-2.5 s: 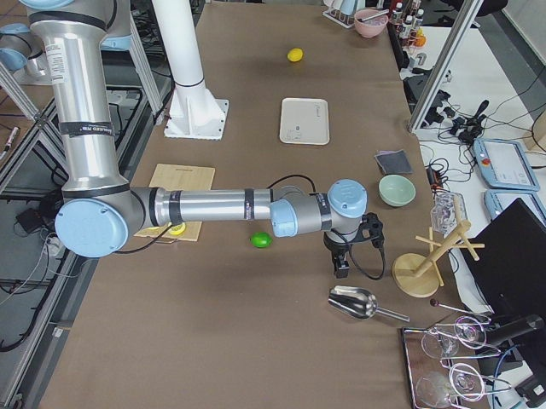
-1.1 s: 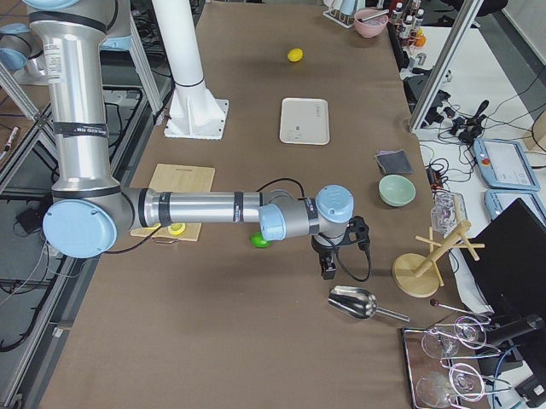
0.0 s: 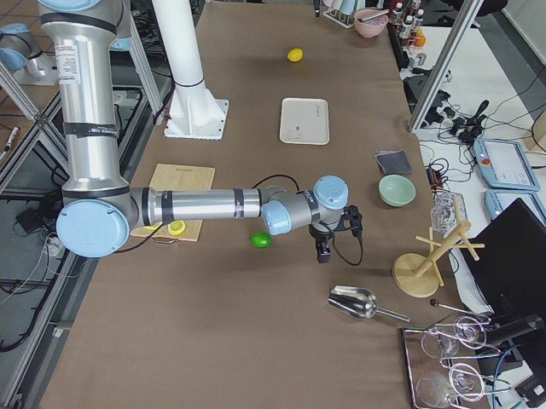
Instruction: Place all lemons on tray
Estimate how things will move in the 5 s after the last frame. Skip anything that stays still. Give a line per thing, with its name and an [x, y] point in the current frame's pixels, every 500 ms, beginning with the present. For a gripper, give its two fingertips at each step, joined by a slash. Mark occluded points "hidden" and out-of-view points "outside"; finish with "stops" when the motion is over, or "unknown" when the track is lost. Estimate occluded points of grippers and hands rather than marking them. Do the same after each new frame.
left gripper: [323, 262]/[322, 256] [322, 257]/[321, 250] [320, 251]/[319, 245] [318, 246]/[318, 240] stops
right gripper: [317, 17]/[317, 14] [311, 31]/[310, 28] [305, 44]/[304, 41] [299, 56]/[298, 52] [294, 56]/[293, 53] [296, 56]/[293, 51] [298, 56]/[293, 48] [299, 56]/[293, 48] [296, 59]/[290, 51] [292, 61]/[288, 53] [289, 62]/[286, 55]

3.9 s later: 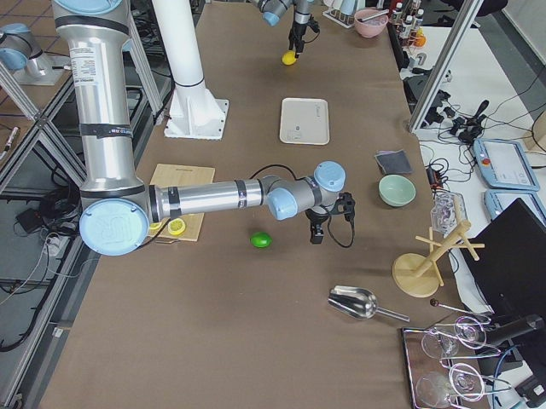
yellow lemon: [289, 58] [289, 58] [288, 58] [289, 64] [294, 77] [298, 89] [297, 94] [296, 99] stops
left gripper: [316, 244]/[316, 238] [315, 244]/[316, 238] [315, 244]/[316, 238] [315, 243]/[315, 237] [314, 240]/[315, 234] [314, 237]/[314, 231] [314, 236]/[315, 230] [315, 234]/[315, 228] [314, 230]/[315, 224] [302, 230]/[303, 225] [278, 245]/[278, 238]
right gripper: [297, 59]/[291, 50] [293, 60]/[289, 52] [289, 62]/[286, 54] [289, 69]/[287, 61] [293, 81]/[292, 73] [297, 93]/[297, 86] [301, 93]/[300, 86] [306, 93]/[302, 85] [316, 82]/[312, 75] [327, 67]/[325, 60] [325, 65]/[323, 58]

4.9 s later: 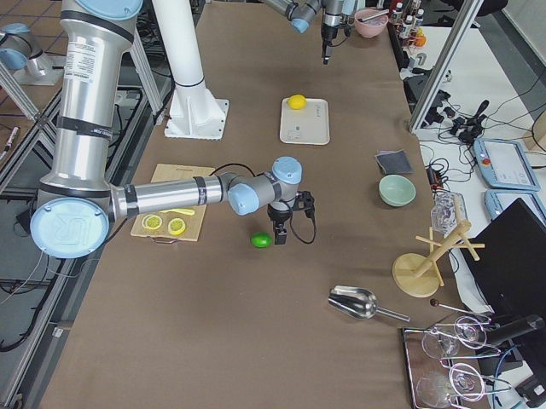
green lemon: [261, 239] [261, 239] [260, 239] [263, 233] [276, 203] [290, 173] [300, 148] [306, 127] stops
left gripper: [280, 245]/[280, 238] [273, 247]/[273, 238] [266, 250]/[267, 238] [263, 246]/[265, 232] [275, 214]/[278, 202] [288, 182]/[292, 173] [297, 154]/[302, 147] [303, 133]/[307, 127] [311, 136]/[315, 130] [320, 147]/[324, 142] [329, 158]/[333, 154]

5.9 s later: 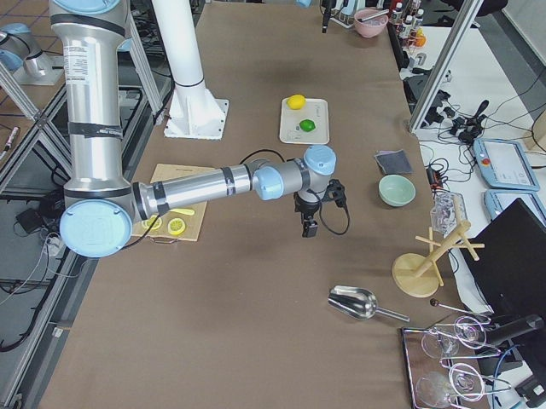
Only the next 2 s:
left gripper: [308, 237]/[311, 231] [295, 259]/[297, 252] [282, 281]/[284, 274] [276, 293]/[276, 285] [276, 293]/[276, 285]

